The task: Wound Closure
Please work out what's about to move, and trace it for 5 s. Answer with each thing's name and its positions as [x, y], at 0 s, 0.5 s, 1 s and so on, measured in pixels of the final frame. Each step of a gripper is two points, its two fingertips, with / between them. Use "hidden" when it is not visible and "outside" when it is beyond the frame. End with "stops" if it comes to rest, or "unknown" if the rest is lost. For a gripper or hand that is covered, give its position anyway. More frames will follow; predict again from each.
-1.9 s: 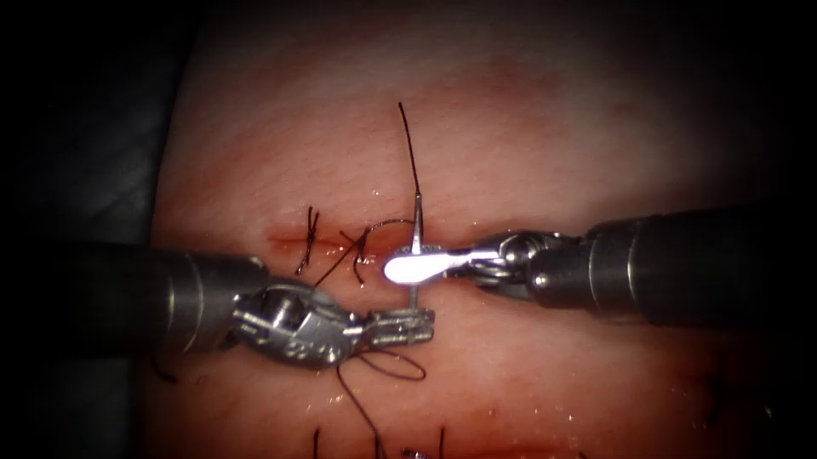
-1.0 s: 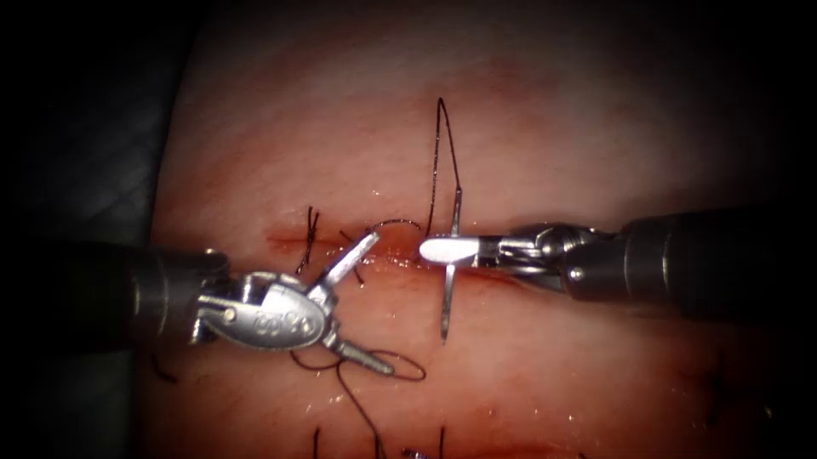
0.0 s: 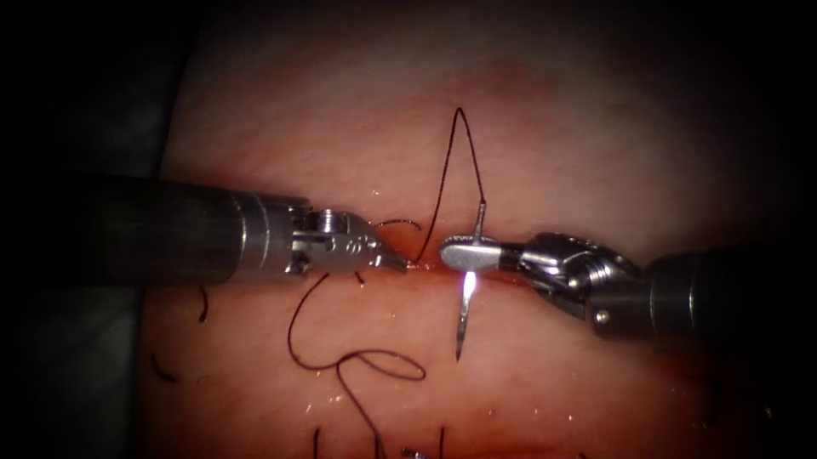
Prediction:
curved suture needle: [470, 279] [460, 279] [443, 262] [426, 246] [417, 253] [416, 255] [421, 241] [422, 231] [421, 227] [420, 222] [416, 229]
black suture thread: [380, 279] [377, 286] [369, 283] [361, 281] [354, 291] [353, 296] [358, 290] [360, 282] stops
left gripper: [408, 261]/[406, 269] [410, 260]/[405, 268] [409, 264]/[404, 273] [407, 268]/[402, 278] [405, 254]/[395, 276] [391, 262]/[384, 294] [385, 298]/[386, 329] [401, 317]/[402, 342] [401, 325]/[403, 347] stops
right gripper: [442, 246]/[440, 255] [433, 241]/[430, 251] [425, 214]/[421, 227] [418, 186]/[412, 203] [408, 200]/[400, 218] [406, 210]/[396, 228] [410, 198]/[402, 215] [408, 187]/[400, 201] [404, 179]/[397, 191] [398, 181]/[393, 191] [390, 194]/[387, 202]

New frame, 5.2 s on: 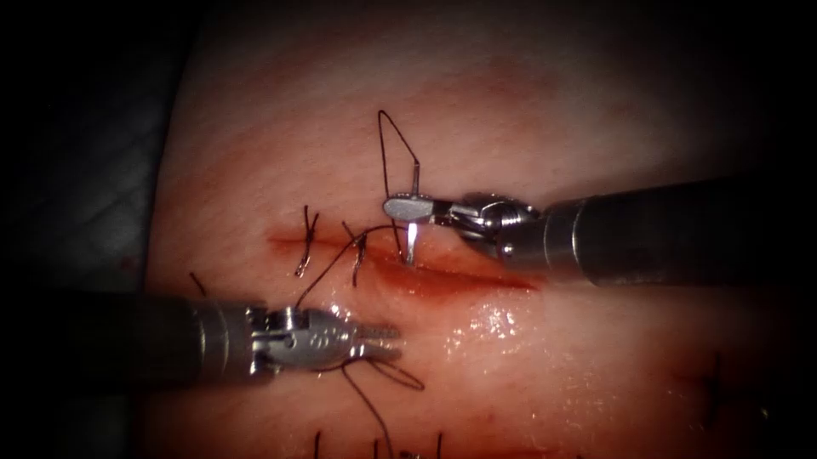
curved suture needle: [412, 235] [413, 263] [412, 268] [410, 284] [406, 295] [407, 296] [416, 262] [422, 237] [420, 247] [409, 273] [398, 317]
black suture thread: [355, 283] [360, 290] [361, 291] [360, 296] [361, 300] [361, 300] [364, 296] [367, 296] [368, 297] [367, 305] [368, 320]
left gripper: [401, 333]/[402, 352] [392, 347]/[393, 365] [394, 349]/[394, 368] [391, 358]/[391, 371] [388, 351]/[388, 367] [385, 340]/[384, 362] [403, 302]/[400, 337] [425, 274]/[421, 311] [439, 293]/[436, 309] [428, 301]/[425, 317] [419, 324]/[414, 336]
right gripper: [386, 201]/[383, 209] [386, 229]/[383, 237] [386, 232]/[382, 240] [380, 250]/[377, 256] [377, 269]/[372, 278] [381, 273]/[375, 288] [434, 227]/[428, 245] [478, 195]/[475, 214] [471, 208]/[467, 229] [463, 215]/[458, 237] [455, 218]/[451, 239]

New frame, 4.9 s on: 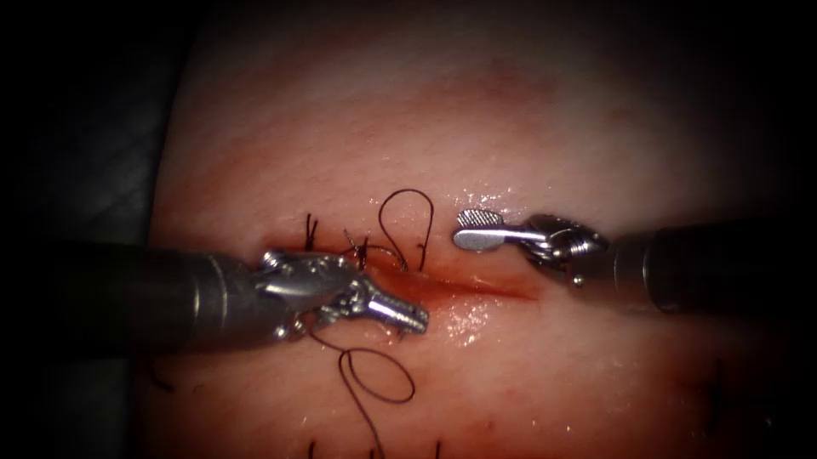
curved suture needle: [405, 306] [371, 363] [337, 352] [327, 283] [276, 231] [241, 254] [243, 284] [265, 326] [241, 349] [170, 328] [80, 261]
black suture thread: [369, 317] [365, 330] [361, 334] [363, 321] [353, 298] [343, 298] [341, 307] [360, 314] [356, 328] [324, 338] [282, 313]
left gripper: [426, 317]/[421, 330] [388, 348]/[384, 361] [331, 398]/[320, 419] [306, 365]/[301, 391] [249, 325]/[250, 353] [238, 352]/[240, 377] [251, 378]/[253, 400] [273, 418]/[272, 436] [247, 438]/[245, 456] [175, 412]/[175, 433] [89, 333]/[91, 353]
right gripper: [456, 218]/[452, 240] [454, 218]/[449, 238] [454, 218]/[449, 238] [458, 226]/[451, 265] [454, 242]/[446, 298] [423, 258]/[418, 319] [410, 277]/[408, 308] [406, 346]/[406, 356] outside outside [417, 353]/[423, 425]

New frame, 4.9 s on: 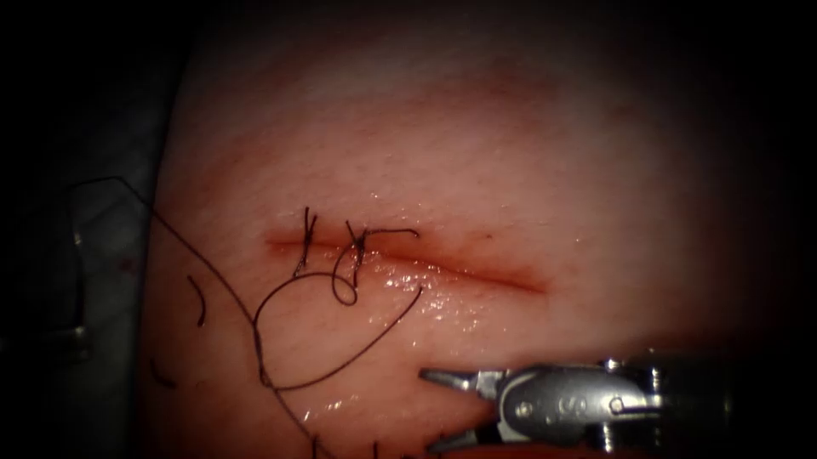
curved suture needle: [77, 261] [92, 259] [109, 258] [120, 260] [79, 251] [45, 241] [42, 233] [63, 235] [82, 237] [81, 235] [39, 218]
black suture thread: [281, 314] [284, 311] [287, 310] [292, 316] [286, 318] [280, 318] [276, 316] [283, 314] [307, 305] [338, 303] [343, 303]
left gripper: [84, 335]/[87, 354] [105, 328]/[107, 347] [123, 330]/[125, 349] [133, 330]/[135, 348] [90, 325]/[92, 344] [54, 317]/[57, 338] [52, 306]/[55, 326] [81, 303]/[84, 324] [103, 300]/[106, 322] [101, 298]/[104, 319] [60, 281]/[65, 303]
right gripper: [420, 374]/[428, 448] [407, 291]/[409, 344] [406, 301]/[406, 312] [401, 354]/[400, 366] outside outside [425, 309]/[428, 375] [398, 291]/[400, 344] [407, 362]/[407, 379] outside outside

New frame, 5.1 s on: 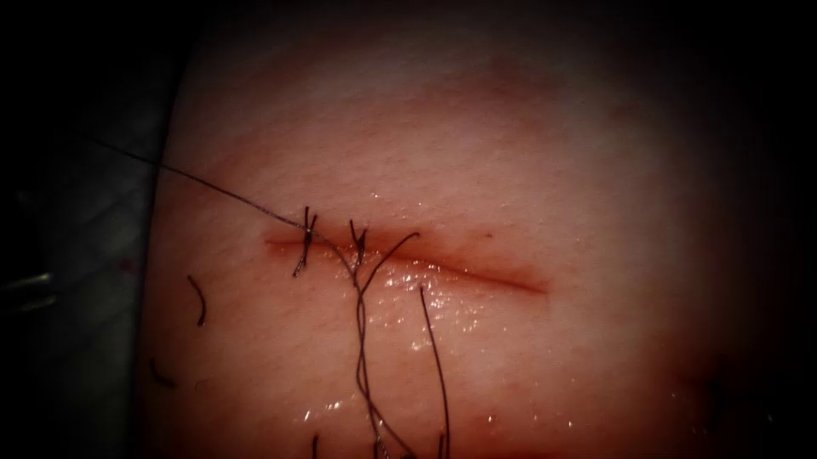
curved suture needle: [28, 214] [25, 210] [28, 201] [30, 191] [35, 189] [40, 189] [44, 188] [49, 187] [56, 187] [74, 191] [90, 195]
black suture thread: [342, 303] [360, 319] [345, 321] [330, 323] [328, 324] [330, 324] [316, 321] [292, 317] [274, 313] [277, 312] [279, 309]
left gripper: [50, 277]/[56, 300] [50, 269]/[57, 291] [56, 261]/[63, 283] [63, 253]/[69, 274] [70, 253]/[76, 275] [76, 255]/[81, 276] [80, 253]/[86, 274] [85, 251]/[91, 271] [92, 250]/[98, 270] [112, 256]/[117, 276] [129, 262]/[134, 282]
right gripper: outside [545, 426]/[559, 457] [510, 349]/[520, 395] [474, 272]/[481, 331] [423, 267]/[430, 328] [409, 297]/[412, 327] outside outside outside outside [512, 274]/[490, 337]

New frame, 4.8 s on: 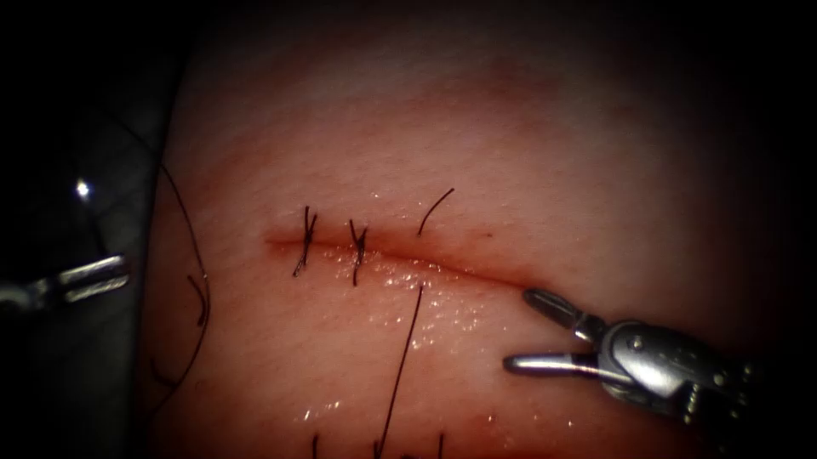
curved suture needle: [86, 194] [97, 197] [109, 200] [116, 201] [129, 203] [148, 206] [198, 168] [244, 85] [318, 100] [339, 117] [340, 120]
black suture thread: [278, 311] [279, 306] [280, 300] [279, 298] [281, 296] [286, 294] [296, 281] [293, 263] stops
left gripper: [124, 260]/[129, 279] [137, 266]/[142, 286] [149, 272]/[154, 292] [158, 276]/[163, 296] [172, 280]/[177, 300] [193, 286]/[198, 306] [244, 238]/[248, 257] [294, 124]/[298, 140] [340, 78]/[359, 126] [317, 54]/[353, 154] [343, 247]/[340, 353]
right gripper: [525, 295]/[504, 363] [493, 242]/[470, 299] [462, 190]/[435, 234] [428, 173]/[414, 195] [417, 162]/[413, 172] [422, 150]/[418, 160] [440, 108]/[418, 147] [534, 102]/[515, 162] [533, 137]/[519, 202] [516, 167]/[502, 232] [509, 198]/[497, 264]

